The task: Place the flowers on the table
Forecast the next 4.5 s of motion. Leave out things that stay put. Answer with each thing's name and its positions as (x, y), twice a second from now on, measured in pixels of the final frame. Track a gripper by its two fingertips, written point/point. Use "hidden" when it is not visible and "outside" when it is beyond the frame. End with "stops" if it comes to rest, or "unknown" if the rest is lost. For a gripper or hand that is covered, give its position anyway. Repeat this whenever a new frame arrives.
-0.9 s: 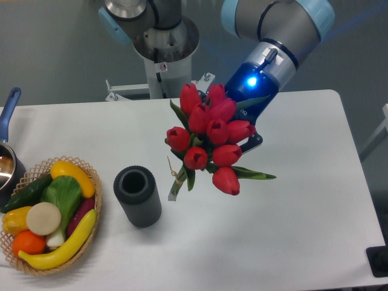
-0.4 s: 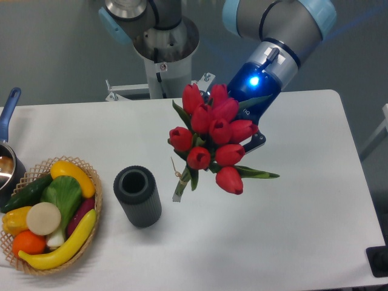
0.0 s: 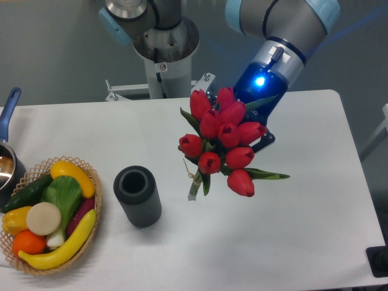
red tulip bouquet: (224, 145) (234, 147) (241, 155) (238, 165) (236, 177) (240, 193) (237, 202) (234, 203) stops
gripper: (216, 171)/(198, 158) (229, 173)/(210, 161) (249, 175)/(230, 166) (256, 175)/(239, 166) (254, 177)/(243, 166) (257, 196)/(250, 183) (253, 203)/(246, 190) (256, 209)/(242, 182) (270, 203)/(248, 175) (294, 168)/(275, 137)

